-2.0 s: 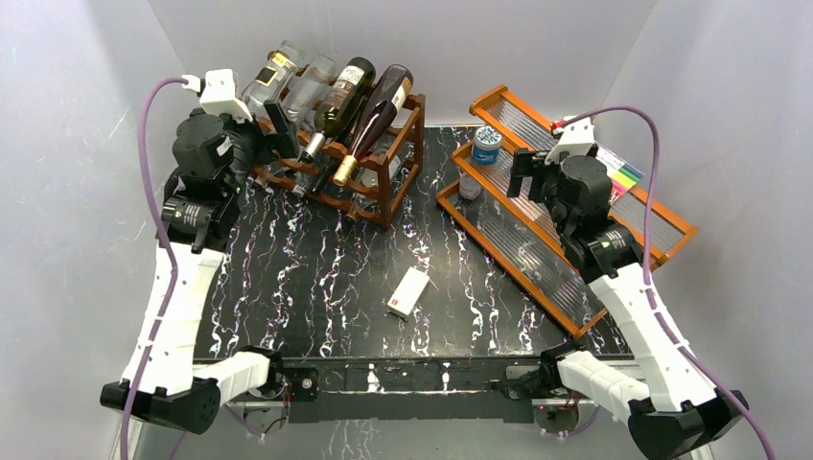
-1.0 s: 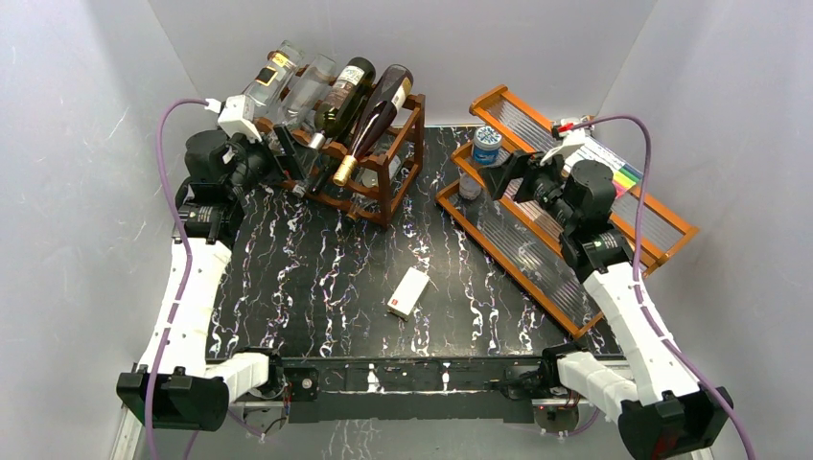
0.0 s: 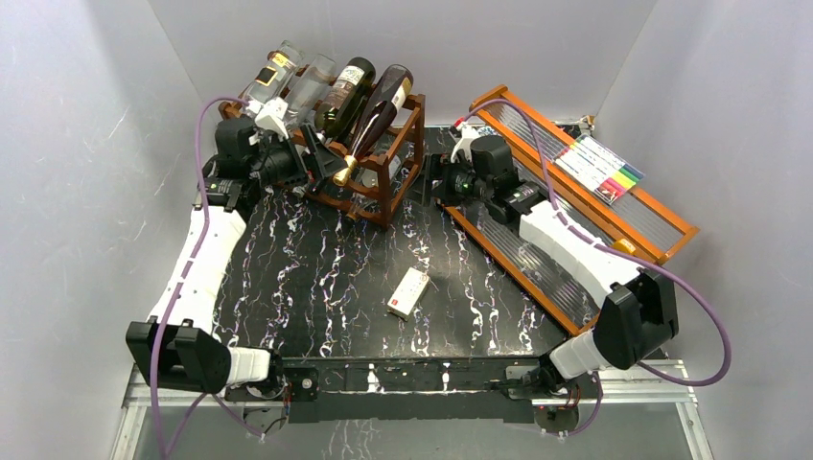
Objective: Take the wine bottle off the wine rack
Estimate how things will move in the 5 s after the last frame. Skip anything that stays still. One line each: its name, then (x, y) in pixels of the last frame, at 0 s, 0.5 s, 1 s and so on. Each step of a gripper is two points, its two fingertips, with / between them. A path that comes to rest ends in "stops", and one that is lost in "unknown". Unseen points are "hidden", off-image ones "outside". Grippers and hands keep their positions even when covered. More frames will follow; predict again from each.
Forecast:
robot's left gripper: (320, 171)/(347, 163) (310, 157)/(343, 151) (340, 133)/(372, 135) (351, 140)/(380, 146) (353, 139)/(384, 147) (358, 139)/(382, 145) stops
robot's right gripper: (404, 194)/(431, 192) (407, 195)/(435, 192) (412, 180)/(443, 176) (415, 182)/(447, 177) (416, 180)/(448, 175) (418, 182)/(450, 176) (416, 179)/(448, 173) (410, 167)/(441, 162) stops

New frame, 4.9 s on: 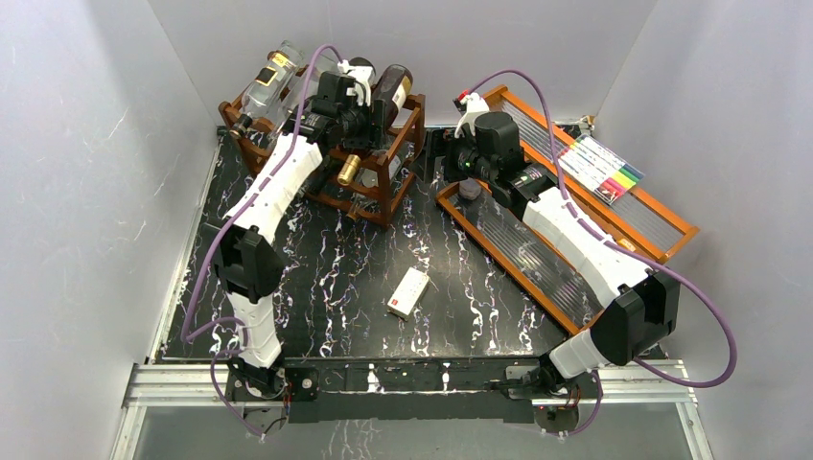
brown wine bottle with gold cap: (379, 118) (368, 120) (362, 121) stops
robot's left gripper: (363, 139)/(383, 140) (355, 144)/(371, 136) (358, 142)/(371, 130) (360, 137)/(370, 124) (358, 137)/(368, 124) (355, 147)/(370, 141) (359, 147)/(376, 146) (357, 148)/(373, 149) stops
robot's right gripper: (410, 165)/(442, 161) (411, 166)/(443, 161) (412, 167)/(443, 162) (412, 166)/(444, 161) (413, 167)/(445, 163) (413, 168)/(444, 163) (410, 167)/(441, 164) (387, 108)/(414, 119) (375, 98)/(398, 118) (364, 93)/(382, 115) (363, 92)/(378, 113)

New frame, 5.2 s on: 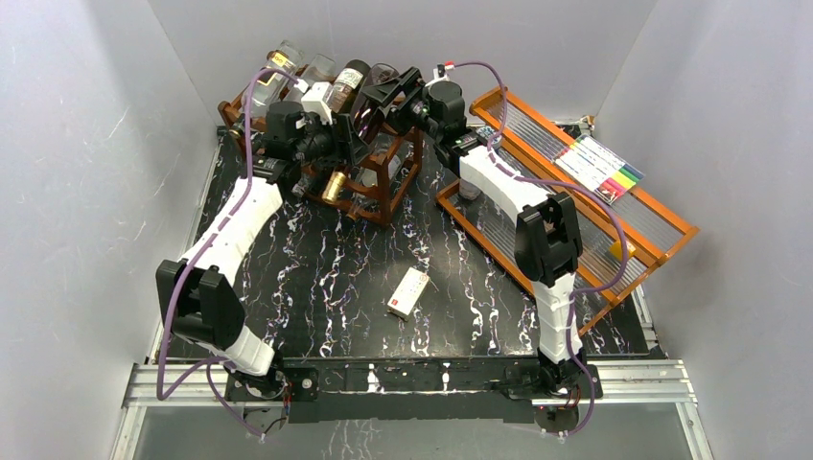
brown wine bottle with gold cap: (362, 126) (362, 126) (362, 126) (362, 126) (362, 126) (362, 126) (362, 126) (362, 126) (358, 135) (357, 143) (358, 142)
robot's left gripper: (348, 146)/(368, 148) (335, 142)/(367, 143) (320, 141)/(355, 138) (314, 166)/(348, 160) (327, 173)/(356, 167) (347, 174)/(369, 170) (353, 164)/(368, 162) (354, 164)/(366, 162) (349, 172)/(361, 170) stops
robot's right gripper: (366, 90)/(378, 111) (366, 90)/(377, 109) (368, 89)/(378, 109) (369, 89)/(378, 109) (369, 89)/(378, 109) (369, 89)/(378, 109) (369, 89)/(378, 109) (370, 89)/(378, 109) (369, 92)/(380, 114) (383, 85)/(398, 107) (391, 80)/(409, 100)

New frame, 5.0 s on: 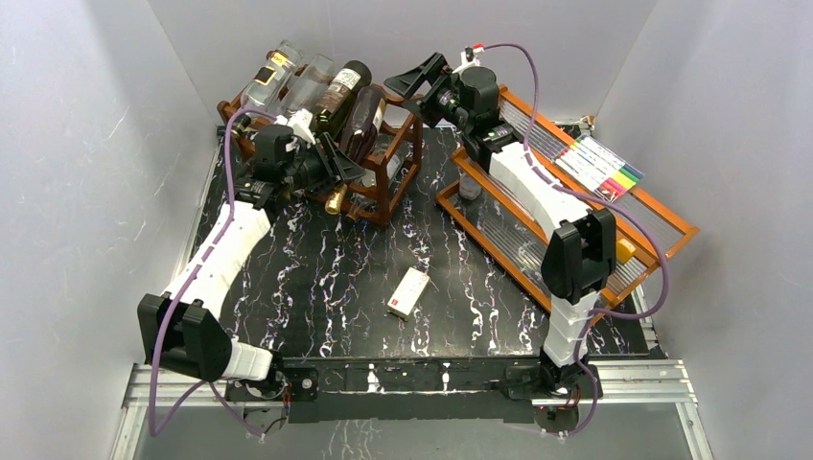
brown wine bottle with gold cap: (358, 142) (360, 141) (357, 143) (353, 149) (352, 150) (350, 147) (350, 142) (359, 137) (388, 157) (400, 198) (395, 243)
robot's left gripper: (350, 175)/(361, 169) (350, 169)/(360, 161) (345, 175)/(356, 170) (342, 179)/(354, 178) (342, 180)/(354, 179) (340, 179)/(353, 179) (339, 175)/(352, 176) (340, 170)/(352, 169) (364, 177)/(375, 177) (381, 211)/(392, 212) (380, 253)/(391, 251)
robot's right gripper: (388, 81)/(405, 102) (405, 68)/(426, 85) (391, 90)/(413, 105) (358, 103)/(383, 121) (350, 113)/(375, 132) (348, 110)/(372, 131) (350, 107)/(368, 126) (354, 103)/(369, 124) (382, 105)/(397, 128) (407, 137)/(421, 160) (411, 188)/(424, 211)

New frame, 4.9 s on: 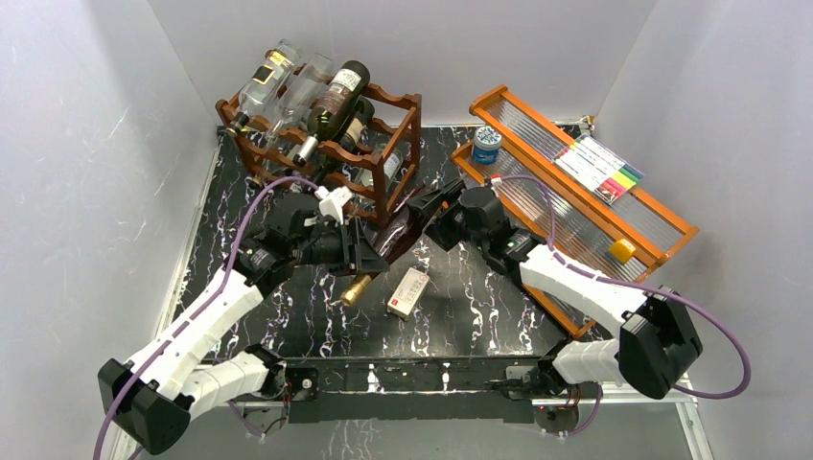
brown wine bottle with gold cap: (395, 240) (390, 254) (382, 255) (377, 251) (377, 249) (378, 248) (379, 248) (379, 247) (380, 247) (386, 238) (398, 221)
robot's left gripper: (376, 266)/(387, 263) (371, 282)/(382, 278) (363, 277)/(374, 272) (363, 275)/(373, 268) (364, 273)/(374, 264) (365, 273)/(375, 263) (365, 273)/(375, 263) (365, 273)/(375, 263) (364, 270)/(386, 248) (352, 253)/(378, 233) (318, 236)/(348, 219)
robot's right gripper: (408, 203)/(422, 226) (403, 224)/(418, 246) (402, 230)/(422, 252) (389, 245)/(411, 228) (368, 297)/(367, 266) (344, 301)/(343, 270) (342, 292)/(342, 270) (341, 289)/(341, 275) (343, 284)/(345, 270) (354, 264)/(359, 250) (382, 194)/(394, 183)

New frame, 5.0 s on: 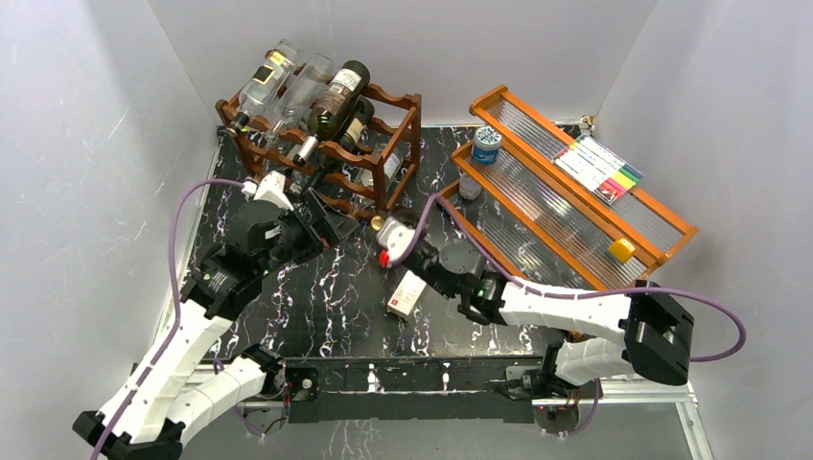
brown wine bottle with gold cap: (398, 221) (409, 200) (414, 190) stops
robot's left gripper: (327, 238)/(356, 221) (316, 237)/(346, 221) (314, 239)/(347, 225) (310, 235)/(346, 223) (313, 221)/(351, 211) (304, 108)/(350, 116) (318, 95)/(354, 112) (317, 91)/(351, 109) (321, 94)/(349, 109) (324, 96)/(352, 109) (315, 80)/(347, 91)
robot's right gripper: (369, 224)/(378, 211) (399, 163)/(412, 155) (411, 151)/(425, 145) (399, 174)/(434, 156) (416, 186)/(453, 168) (418, 241)/(447, 220) (430, 247)/(460, 226) stops

